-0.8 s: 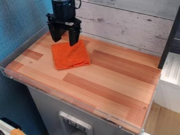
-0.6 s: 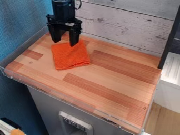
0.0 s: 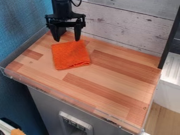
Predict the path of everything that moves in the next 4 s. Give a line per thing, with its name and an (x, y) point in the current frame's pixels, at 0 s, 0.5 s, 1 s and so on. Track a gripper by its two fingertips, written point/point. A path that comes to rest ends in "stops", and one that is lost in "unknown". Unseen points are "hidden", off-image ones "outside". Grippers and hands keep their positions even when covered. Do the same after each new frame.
orange folded cloth: (70, 55) (70, 55) (70, 55) (70, 55) (70, 55) (68, 55) (64, 53) (62, 50) (66, 49)
black robot gripper: (58, 41)/(77, 41) (68, 44)/(77, 42) (73, 49)/(78, 48) (76, 52)/(79, 52) (74, 54)/(77, 53) (67, 53)/(70, 53) (61, 52)/(64, 52) (59, 47)/(65, 48) (65, 40)/(78, 44)

